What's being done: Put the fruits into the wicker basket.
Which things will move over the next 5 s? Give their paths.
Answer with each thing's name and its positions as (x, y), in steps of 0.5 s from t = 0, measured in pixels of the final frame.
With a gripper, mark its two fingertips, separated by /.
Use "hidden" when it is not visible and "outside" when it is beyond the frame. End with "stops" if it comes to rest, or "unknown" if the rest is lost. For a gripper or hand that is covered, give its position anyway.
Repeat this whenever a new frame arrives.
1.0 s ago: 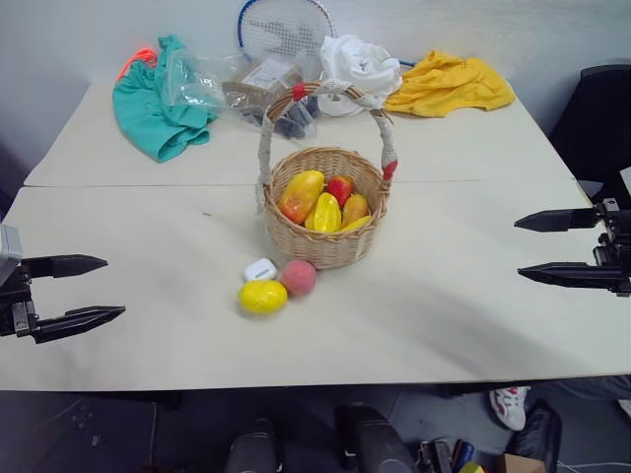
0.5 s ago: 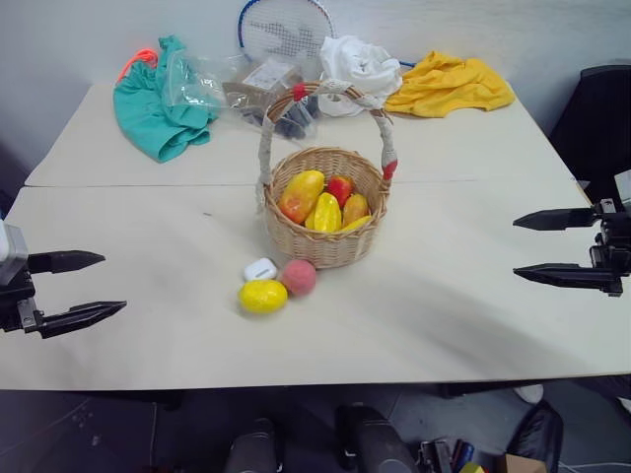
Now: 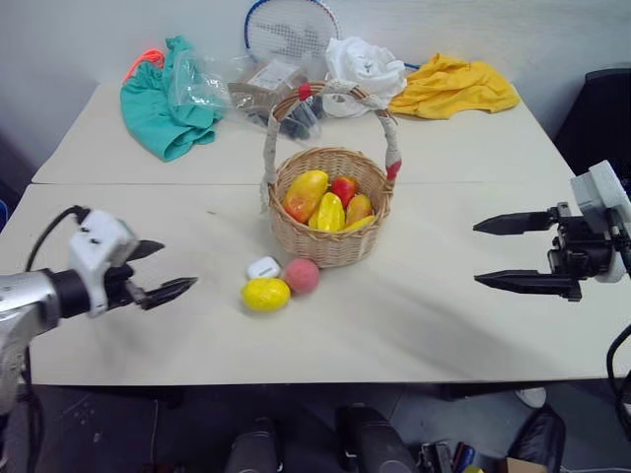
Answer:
white earbud case: (264, 269) (266, 268) (266, 266) (263, 264) (108, 298) (54, 318) (43, 330) (49, 325) (49, 325) (54, 321) (56, 319)
yellow lemon: (265, 295) (268, 294) (264, 303) (263, 309) (261, 311) (267, 311) (266, 314) (268, 310) (268, 307) (300, 234) (326, 207)
pink peach: (301, 276) (304, 276) (304, 276) (306, 276) (302, 276) (308, 277) (308, 280) (309, 277) (309, 277) (313, 276) (314, 275)
wicker basket with fruit: (329, 195) (332, 195) (332, 195) (334, 195) (330, 195) (339, 196) (339, 197) (339, 195) (339, 195) (344, 195) (346, 195)
left gripper: (166, 245)/(198, 279) (234, 230)/(260, 258) (265, 245)/(287, 275) (262, 253)/(277, 274) (116, 293)/(126, 304) (65, 309)/(80, 317) (127, 251)/(156, 299) (258, 288)/(265, 333) (264, 294)/(275, 326) (290, 222)/(308, 253) (302, 186)/(320, 221)
right gripper: (472, 229)/(473, 278) (413, 235)/(417, 299) (406, 235)/(405, 299) (404, 227)/(400, 290) (376, 220)/(381, 282) (364, 224)/(375, 286) (390, 261)/(405, 321) (403, 262)/(411, 324) (408, 262)/(410, 322) (409, 251)/(408, 310) (411, 244)/(406, 301)

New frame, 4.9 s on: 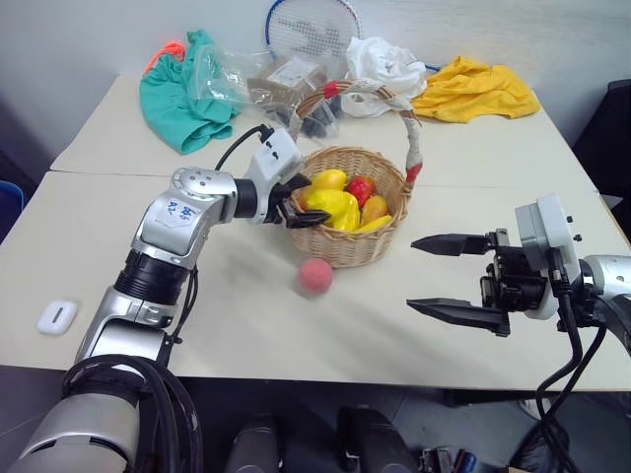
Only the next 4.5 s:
yellow lemon: (328, 205) (315, 216) (321, 216) (324, 216) (323, 216) (334, 216) (324, 215) (321, 215) (392, 214) (463, 213)
pink peach: (315, 275) (310, 275) (315, 275) (317, 274) (293, 278) (334, 174) (372, 193) (368, 202) (448, 204) (529, 206)
wicker basket with fruit: (348, 195) (340, 195) (348, 195) (351, 195) (349, 195) (360, 195) (346, 193) (345, 193) (423, 198) (500, 204)
left gripper: (313, 182)/(331, 215) (259, 202)/(275, 247) (284, 246)/(303, 283) (307, 256)/(330, 287) (291, 262)/(311, 291) (330, 160)/(355, 190) (326, 150)/(352, 190) (280, 173)/(299, 223) (289, 169)/(307, 217) (298, 164)/(315, 211)
right gripper: (410, 243)/(406, 302) (412, 245)/(407, 300) (417, 249)/(411, 304) (419, 251)/(411, 305) (421, 249)/(411, 302) (413, 242)/(403, 297) (424, 202)/(395, 237) (411, 169)/(381, 176) (499, 182)/(473, 188) (587, 195)/(565, 199)

